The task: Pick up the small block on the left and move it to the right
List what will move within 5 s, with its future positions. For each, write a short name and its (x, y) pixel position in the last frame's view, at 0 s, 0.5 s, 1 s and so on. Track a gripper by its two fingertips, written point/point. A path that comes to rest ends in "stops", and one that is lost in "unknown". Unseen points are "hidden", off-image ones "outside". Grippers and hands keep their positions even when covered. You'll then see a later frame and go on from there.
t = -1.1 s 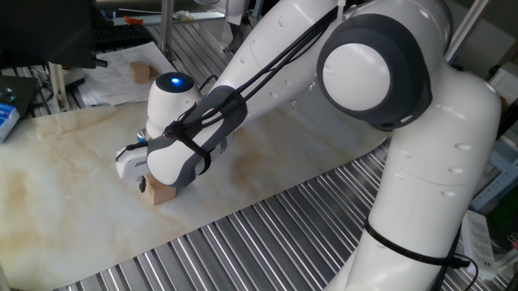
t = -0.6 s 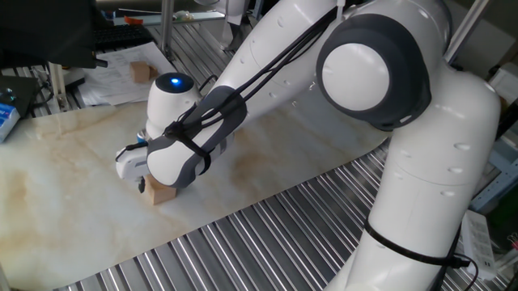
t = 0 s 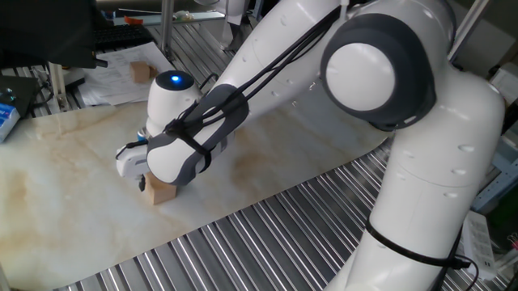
gripper: (176, 178)/(144, 188) (179, 173)/(147, 182) (183, 168)/(151, 177) (191, 162)/(158, 171) (191, 162)/(158, 171) (191, 162)/(158, 171) (178, 164)/(178, 164) (190, 156)/(190, 156) (199, 151)/(199, 151) (204, 150)/(204, 150) (209, 149)/(209, 149)

